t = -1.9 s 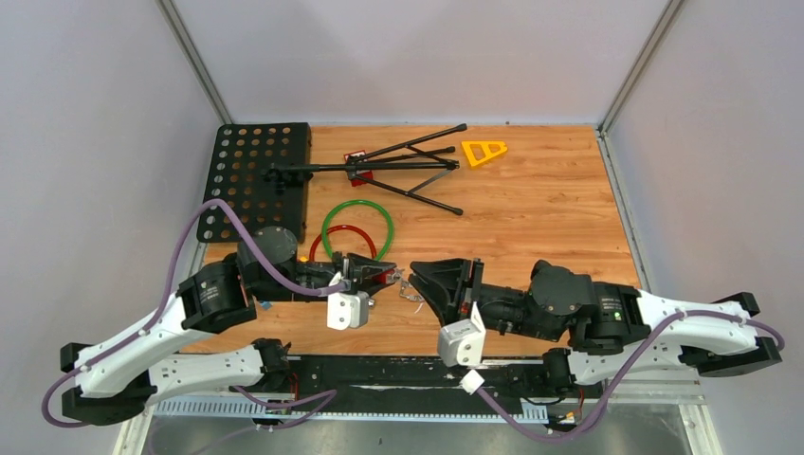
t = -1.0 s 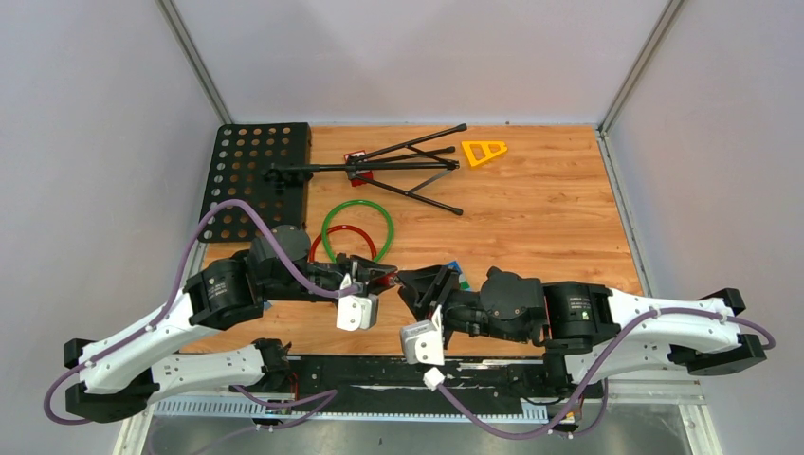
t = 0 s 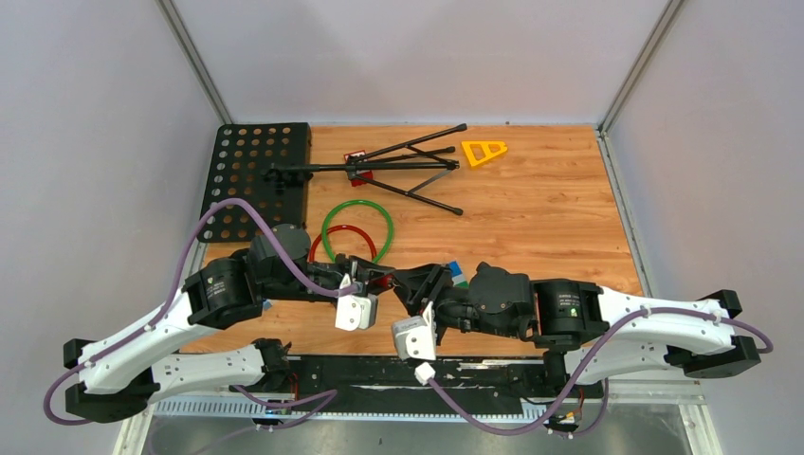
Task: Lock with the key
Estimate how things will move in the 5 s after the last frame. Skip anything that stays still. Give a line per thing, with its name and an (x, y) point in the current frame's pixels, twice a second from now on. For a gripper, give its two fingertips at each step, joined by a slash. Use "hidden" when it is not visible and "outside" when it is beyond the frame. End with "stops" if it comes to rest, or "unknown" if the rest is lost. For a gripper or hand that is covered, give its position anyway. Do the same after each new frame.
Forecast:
small red cable padlock: (382, 280) (381, 275) (383, 271) (388, 271) (372, 273) (367, 274) (345, 279) (345, 275) (369, 269) (379, 268) (379, 268)
small silver padlock keys: hidden hidden (400, 266) (405, 268) (383, 274) (379, 275) (356, 276) (356, 271) (383, 266) (394, 266) (394, 266)
robot's left gripper: (395, 278)/(394, 285) (393, 273)/(392, 280) (394, 266)/(394, 274) (400, 261)/(400, 268) (376, 268)/(376, 275) (369, 267)/(370, 274) (354, 273)/(356, 279) (351, 265)/(354, 271) (383, 264)/(385, 271) (392, 262)/(393, 269) (391, 262)/(393, 269)
robot's right gripper: (395, 287)/(393, 274) (392, 277)/(391, 275) (397, 272)/(397, 270) (406, 269)/(407, 266) (457, 229)/(458, 228) (413, 306)/(422, 270) (401, 259)/(425, 238) (403, 253)/(412, 222) (405, 275)/(399, 239) (395, 279)/(390, 253) (393, 269)/(392, 263)

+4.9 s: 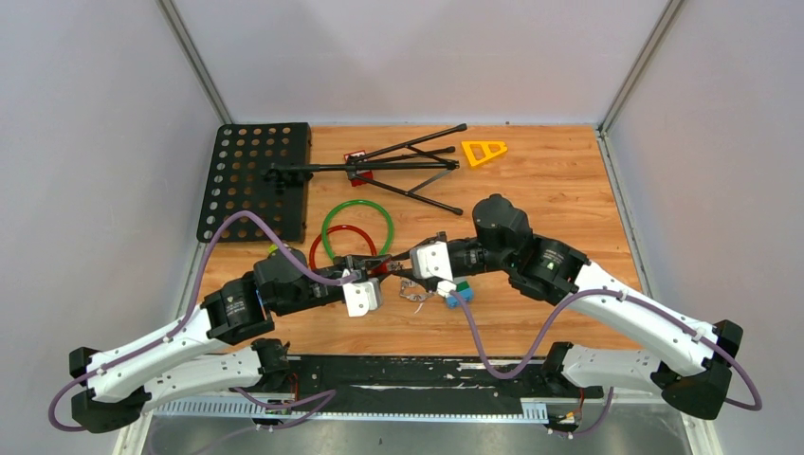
robot's right gripper: (393, 272)/(391, 260) (393, 264)/(392, 257) (393, 257)/(393, 251) (407, 258)/(407, 256) (408, 265)/(408, 248) (387, 278)/(385, 258) (391, 274)/(389, 263) (391, 272)/(390, 264) (392, 266)/(392, 261) (384, 268)/(385, 264) (393, 270)/(393, 265)

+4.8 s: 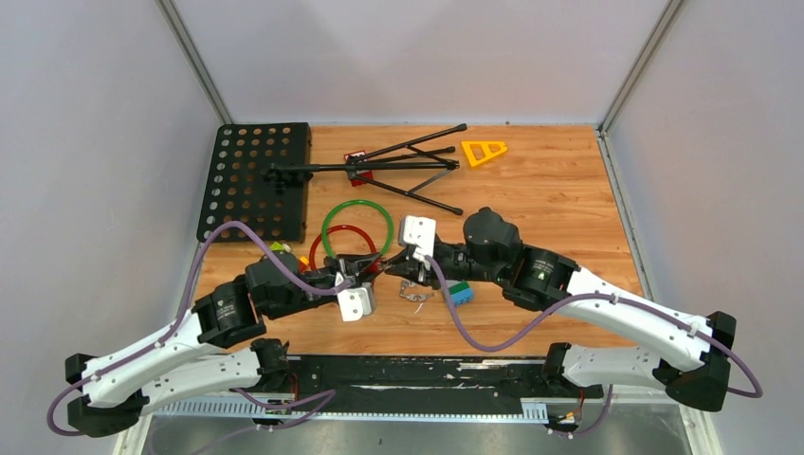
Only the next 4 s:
small red cable padlock: (373, 268) (377, 270) (377, 271) (372, 270) hidden hidden (392, 264) stops
small silver padlock keys: (386, 265) (390, 268) (389, 268) (384, 266) hidden (408, 326) stops
robot's left gripper: (382, 260)/(384, 267) (387, 264)/(388, 271) (389, 266)/(390, 273) (380, 262)/(382, 269) (381, 249)/(384, 255) (373, 237)/(377, 241) (358, 229)/(389, 239) (319, 228)/(354, 234) (300, 234)/(336, 239)
robot's right gripper: (387, 270)/(387, 265) (394, 267)/(393, 262) (396, 267)/(395, 264) (411, 262)/(412, 257) (416, 241)/(420, 237) (411, 260)/(441, 242) (430, 270)/(462, 258) (425, 285)/(458, 273) (488, 222)/(519, 226)

